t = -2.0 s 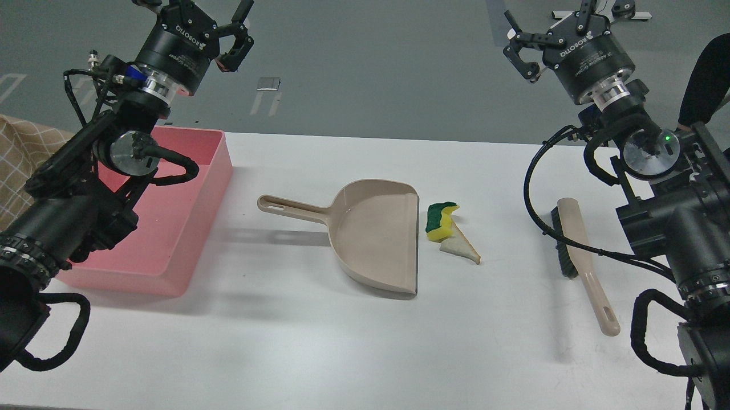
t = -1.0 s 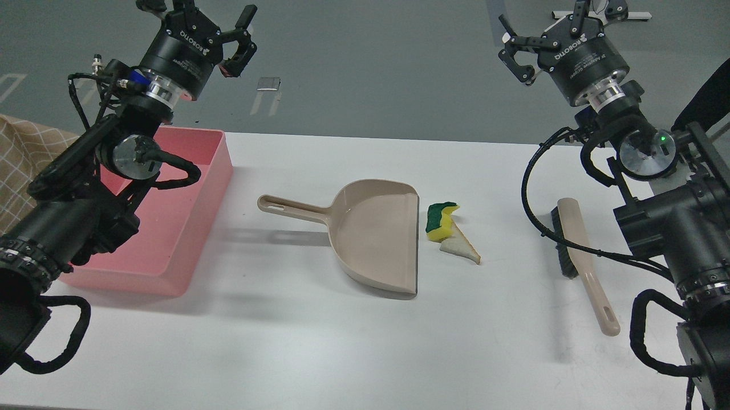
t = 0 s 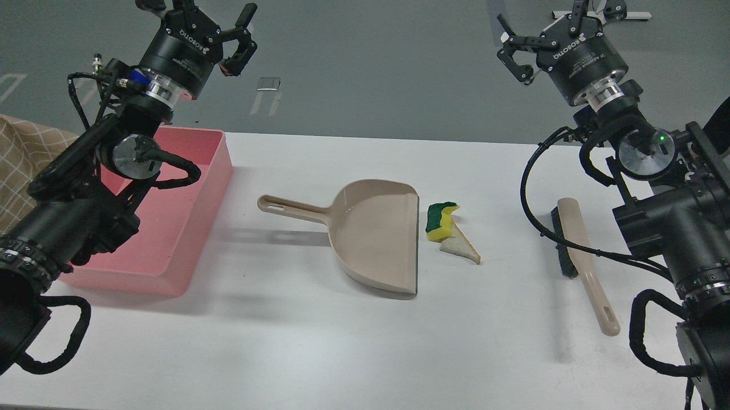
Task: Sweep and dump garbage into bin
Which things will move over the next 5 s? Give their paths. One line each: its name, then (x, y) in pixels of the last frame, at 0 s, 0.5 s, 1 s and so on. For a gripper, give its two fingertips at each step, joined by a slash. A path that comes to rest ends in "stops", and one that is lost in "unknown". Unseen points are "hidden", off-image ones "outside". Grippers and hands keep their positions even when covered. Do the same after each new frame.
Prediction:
robot's left gripper: outside outside/(249, 0) outside/(249, 0) outside/(252, 4) outside/(264, 10) outside/(259, 41) (243, 72)/(256, 113) (266, 139)/(272, 172) (279, 176)/(281, 205) (282, 202)/(279, 229) (278, 195)/(272, 221)
robot's right gripper: outside/(505, 13) outside/(505, 13) outside/(505, 13) outside/(505, 14) outside/(503, 17) outside/(503, 20) outside/(497, 23) outside/(497, 35) outside/(497, 38) stops

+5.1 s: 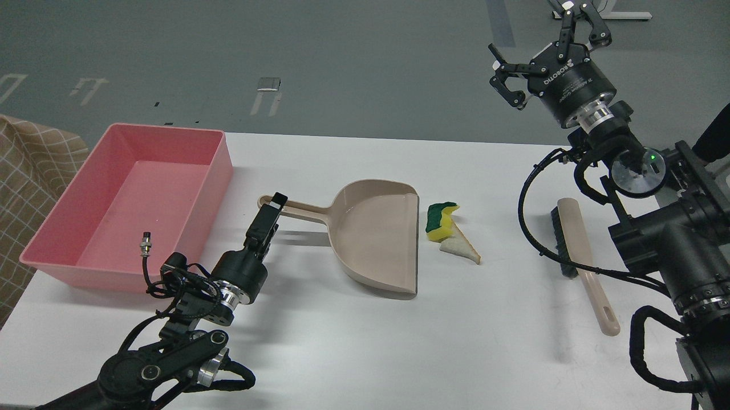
beige dustpan: (360, 232) (360, 232) (360, 232) (362, 232) (368, 233) (375, 233) (378, 233) (375, 232) stops
robot's left gripper: (278, 193)/(272, 219) (287, 187)/(277, 212) (295, 179)/(286, 199) (293, 188)/(293, 188) (300, 194)/(300, 194) (312, 194)/(312, 194) (316, 189)/(316, 189) (312, 185)/(312, 185) stops
robot's right gripper: outside/(495, 42) outside/(495, 42) outside/(495, 42) outside/(495, 42) outside/(495, 40) (540, 17)/(504, 73) (520, 50)/(518, 104) (534, 77)/(550, 120) (590, 167)/(631, 192) (596, 243)/(645, 260) (591, 280)/(638, 292)

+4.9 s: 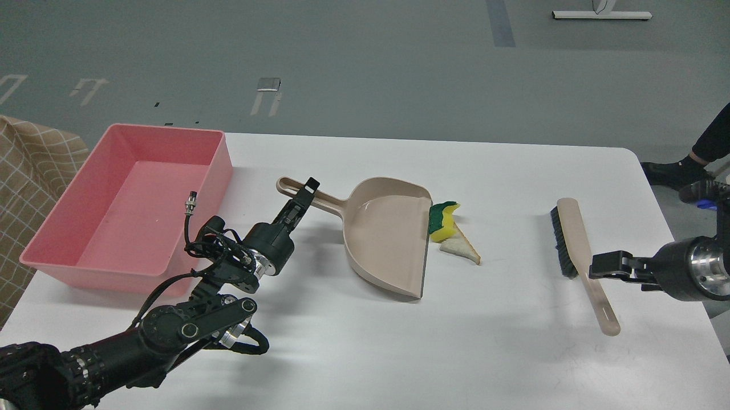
beige hand brush with black bristles: (582, 257) (582, 257) (582, 257) (580, 255) (548, 242) (507, 245) (462, 249) (405, 229) (403, 146) (421, 82) (466, 28)
yellow and green sponge piece: (444, 221) (444, 221) (444, 221) (444, 221) (444, 221) (435, 217) (419, 210) (369, 201) (377, 204) (372, 210) (370, 203)
triangular bread slice: (460, 244) (460, 244) (460, 244) (460, 244) (460, 244) (448, 241) (428, 237) (375, 232) (386, 230) (388, 229) (386, 220)
robot's right gripper: (591, 273)/(639, 286) (582, 285)/(624, 294) (575, 295)/(607, 301) (587, 297)/(591, 298) (562, 281)/(562, 281) (521, 293)/(521, 293) (472, 293)/(472, 293) (409, 268)/(409, 268) (410, 200)/(410, 200) (424, 143)/(424, 143) (466, 74)/(466, 74)

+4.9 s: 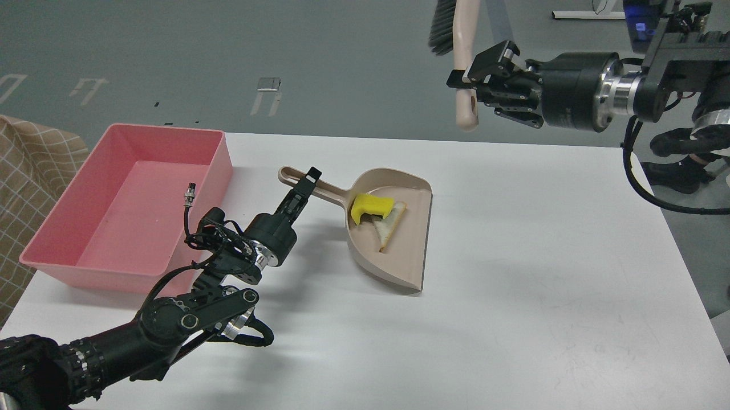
beige dustpan: (373, 222) (359, 194) (326, 159) (285, 135) (241, 115) (193, 100) (141, 111) (94, 132) (70, 149) (75, 144) (85, 135)
beige hand brush with black bristles: (459, 30) (504, 17) (531, 19) (539, 29) (539, 52) (535, 81) (529, 106) (525, 121) stops
yellow and green sponge piece: (372, 207) (358, 183) (325, 150) (286, 127) (244, 107) (198, 92) (146, 106) (100, 127) (79, 141) (96, 143) (156, 168)
triangular bread slice: (388, 224) (377, 198) (346, 165) (310, 142) (271, 124) (227, 111) (175, 123) (128, 144) (105, 161) (118, 167) (162, 192)
robot's left gripper: (312, 170)/(312, 170) (298, 154)/(298, 154) (255, 120)/(255, 120) (203, 88)/(203, 88) (149, 59)/(149, 59) (97, 43)/(97, 43) (42, 46)/(42, 46) outside outside outside outside
robot's right gripper: (458, 79)/(458, 79) (492, 69)/(492, 69) (523, 67)/(523, 67) (526, 79)/(526, 79) (525, 94)/(525, 94) (522, 123)/(522, 123) (517, 149)/(517, 149) (514, 161)/(514, 161) stops

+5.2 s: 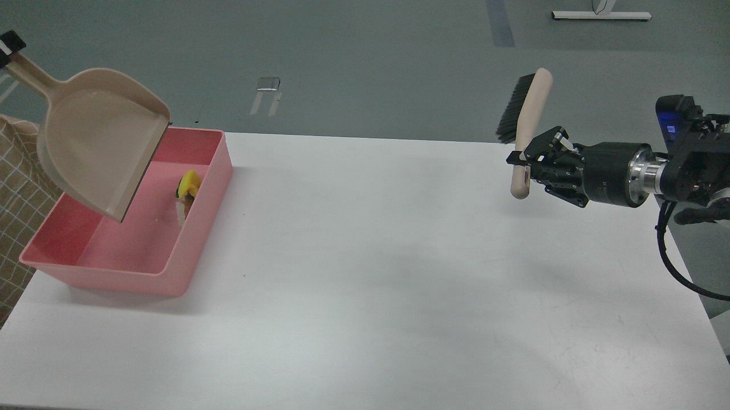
beige dustpan: (88, 133) (115, 87) (218, 117) (310, 163) (367, 203) (358, 212) (357, 222) (359, 224) (360, 227) (359, 230) (358, 234)
beige hand brush with black bristles: (524, 125) (522, 125) (525, 123) (522, 143) (526, 167) (528, 194) (529, 208) (532, 211) (529, 218) (528, 226) (527, 235)
robot's left gripper: (5, 30)/(5, 30) outside (125, 28)/(125, 28) (241, 80)/(241, 80) (304, 137)/(304, 137) (288, 148)/(288, 148) (294, 164)/(294, 164) (296, 172)/(296, 172) (298, 168)/(294, 179) (291, 161)/(285, 192) (290, 167)/(284, 199)
robot's right gripper: (513, 161)/(513, 161) (512, 161)/(512, 161) (515, 159)/(515, 159) (508, 182)/(508, 182) (521, 205)/(521, 205) (524, 238)/(524, 239) (525, 245)/(527, 246) (527, 249)/(530, 251) (517, 246)/(533, 258) (514, 240)/(543, 261) (510, 212)/(541, 234)

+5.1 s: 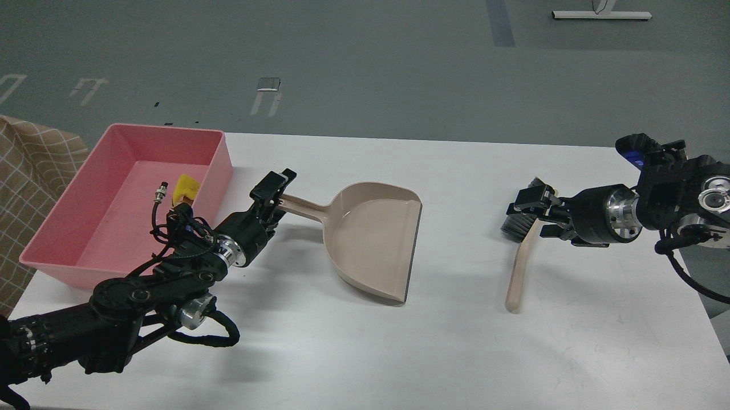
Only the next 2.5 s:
robot's left gripper: (289, 170)/(283, 202) (271, 180)/(266, 212) (270, 164)/(270, 200) (266, 28)/(269, 72) outside/(293, 2) outside
robot's right gripper: (509, 208)/(540, 229) (508, 192)/(539, 213) (504, 125)/(534, 157) (524, 10)/(515, 67) outside/(549, 25) outside

